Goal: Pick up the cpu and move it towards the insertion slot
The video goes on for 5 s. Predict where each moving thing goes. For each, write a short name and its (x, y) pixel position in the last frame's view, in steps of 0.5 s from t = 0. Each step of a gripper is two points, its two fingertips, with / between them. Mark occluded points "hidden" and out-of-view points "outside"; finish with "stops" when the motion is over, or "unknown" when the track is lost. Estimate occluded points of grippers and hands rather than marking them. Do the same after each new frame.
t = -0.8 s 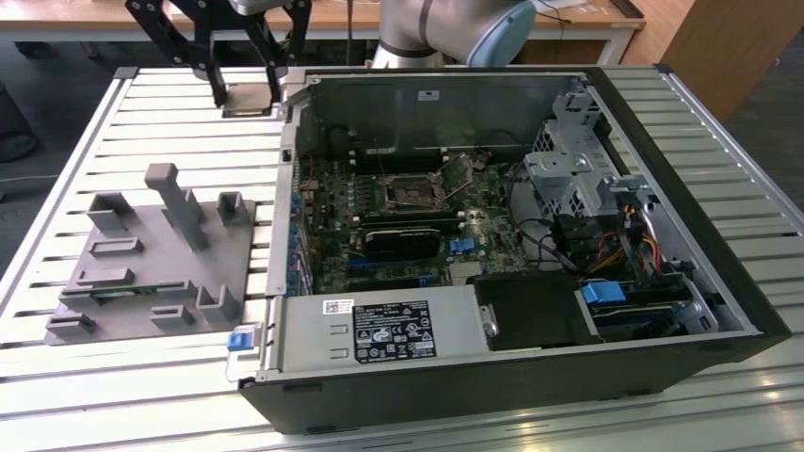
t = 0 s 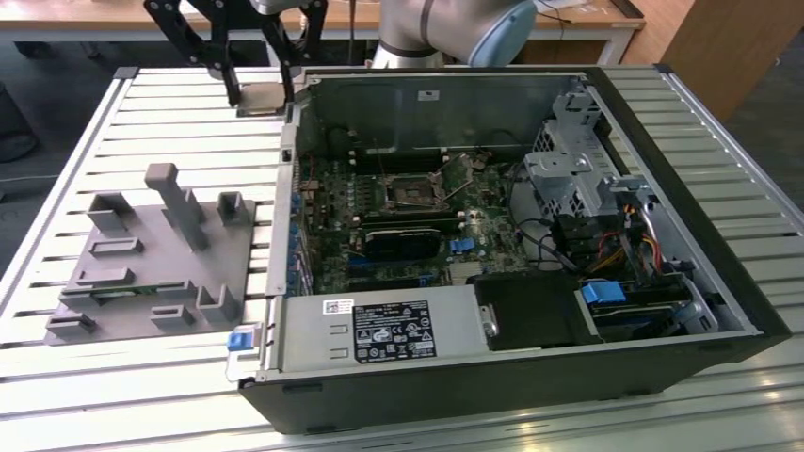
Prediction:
square silver CPU: (261, 98) (272, 96) (285, 94) (297, 92) (307, 91) (315, 89) (324, 88) (334, 88) (341, 88) (348, 87) (354, 87)
gripper: (288, 94)/(241, 96) (298, 92)/(252, 94) (311, 89)/(265, 91) (323, 87)/(277, 89) (332, 86)/(286, 88) (340, 86)/(295, 87) (348, 85)/(304, 87) (356, 85)/(312, 86) (363, 85)/(319, 86) (370, 85)/(326, 86) (377, 84)/(333, 86)

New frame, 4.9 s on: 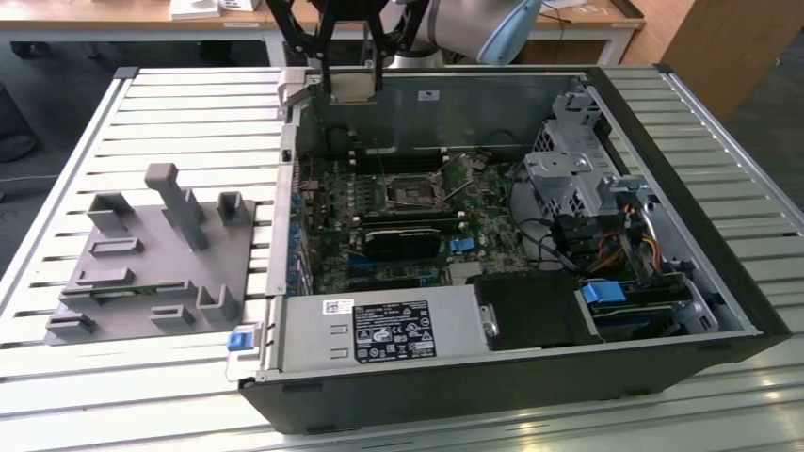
square silver CPU: (353, 87) (359, 87) (365, 87) (371, 87) (377, 87) (381, 83) (386, 79) (391, 75) (399, 73) (407, 70) (416, 68)
gripper: (375, 84)/(332, 86) (382, 84)/(339, 86) (388, 84)/(345, 85) (394, 84)/(351, 85) (399, 83)/(356, 85) (403, 80)/(360, 82) (405, 74)/(364, 75) (412, 71)/(371, 72) (424, 68)/(384, 69) (433, 66)/(394, 67) (439, 65)/(400, 66)

